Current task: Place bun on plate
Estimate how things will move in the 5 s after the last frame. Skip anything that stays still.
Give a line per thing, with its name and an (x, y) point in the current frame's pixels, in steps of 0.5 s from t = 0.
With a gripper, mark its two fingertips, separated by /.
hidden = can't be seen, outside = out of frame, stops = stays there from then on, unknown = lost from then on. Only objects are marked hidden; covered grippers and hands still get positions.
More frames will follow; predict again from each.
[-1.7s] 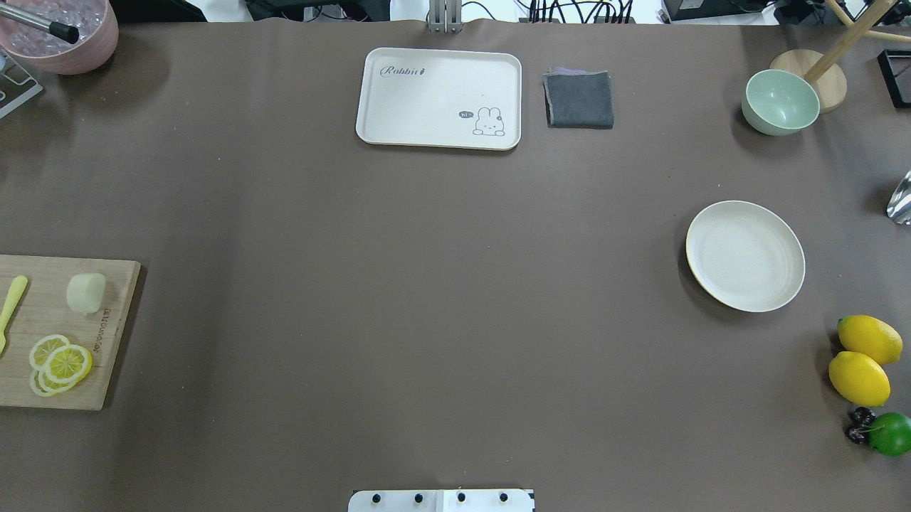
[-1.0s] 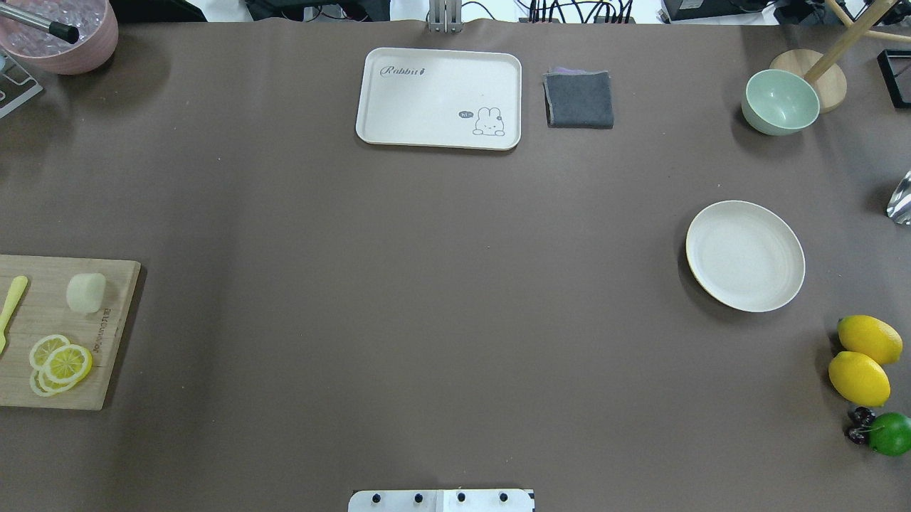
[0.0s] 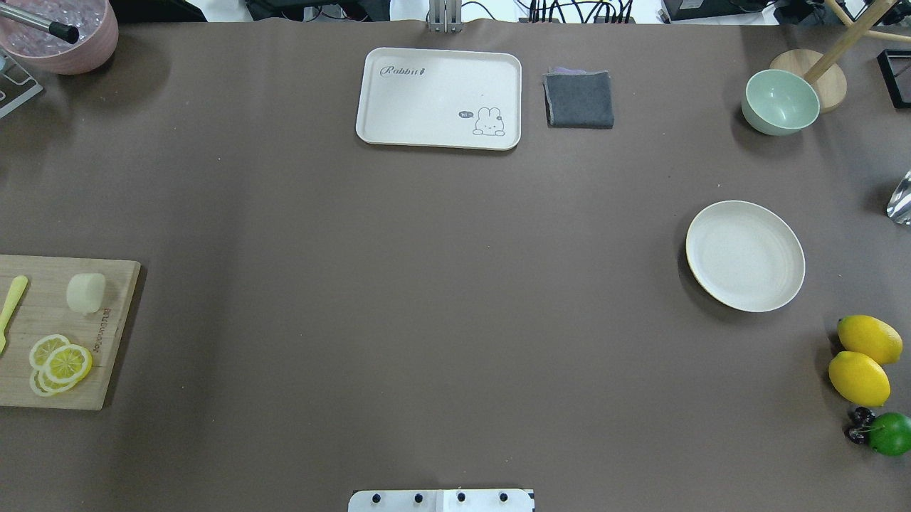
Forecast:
robot's left gripper: outside outside outside outside outside outside/(14, 247) (33, 272)/(86, 275) (66, 294)/(115, 296) (81, 299)/(115, 302) (82, 300)/(102, 301) (88, 299)/(95, 299)

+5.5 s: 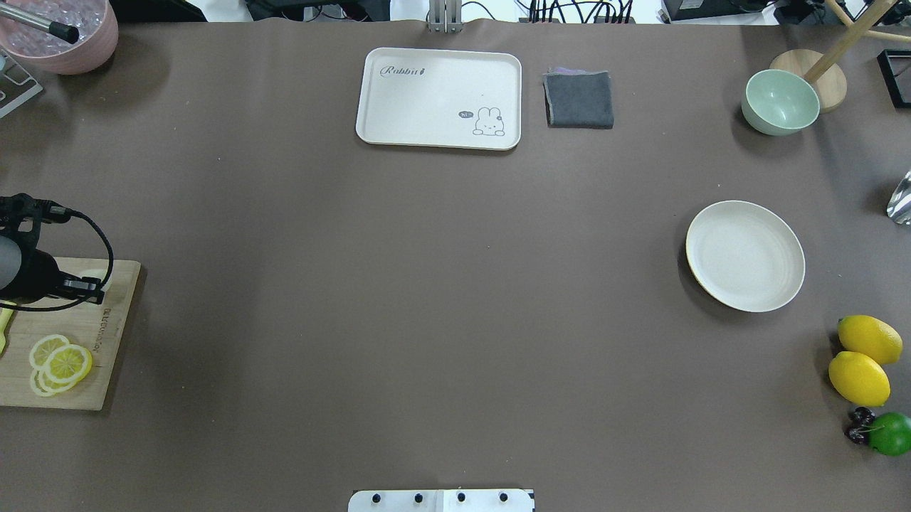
pale white bun: (87, 289) (111, 274) (171, 252) (224, 253) (276, 255) (329, 264) (379, 280) hidden hidden hidden hidden
round white plate: (746, 256) (746, 256) (746, 256) (743, 255) (740, 255) (692, 248) (599, 240) (502, 265) (446, 287) (436, 294) (436, 294)
robot's left gripper: (92, 296)/(98, 297) (109, 284)/(115, 284) (171, 258)/(177, 258) (229, 251)/(236, 250) (279, 260)/(287, 258) (319, 272)/(328, 269) (371, 286)/(381, 284) (397, 295)/(406, 293) (410, 300)/(419, 298) (425, 297)/(434, 295) (430, 296)/(439, 294)
robot's right gripper: outside (891, 246)/outside (812, 234)/(857, 230) (777, 237)/(815, 233) (775, 247)/(801, 243) (765, 242)/(767, 242) (654, 239)/(657, 240) (546, 275)/(549, 275) (497, 296)/(499, 296) (481, 299)/(501, 303) (492, 271)/(540, 285)

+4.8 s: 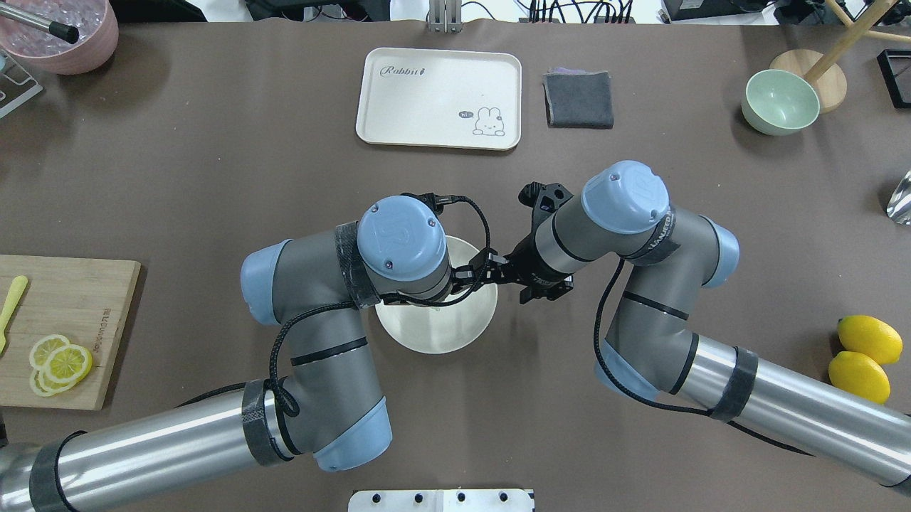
robot's left gripper: (429, 296)/(438, 294) (428, 298)/(440, 295) (418, 301)/(450, 294) (373, 277)/(429, 270) (245, 225)/(307, 231) (51, 176)/(112, 197) outside outside outside outside outside
robot's right gripper: (475, 289)/(516, 299) (534, 245)/(582, 261) (605, 224)/(651, 240) (670, 220)/(714, 235) (764, 220)/(806, 225) (870, 219)/outside outside outside outside outside outside

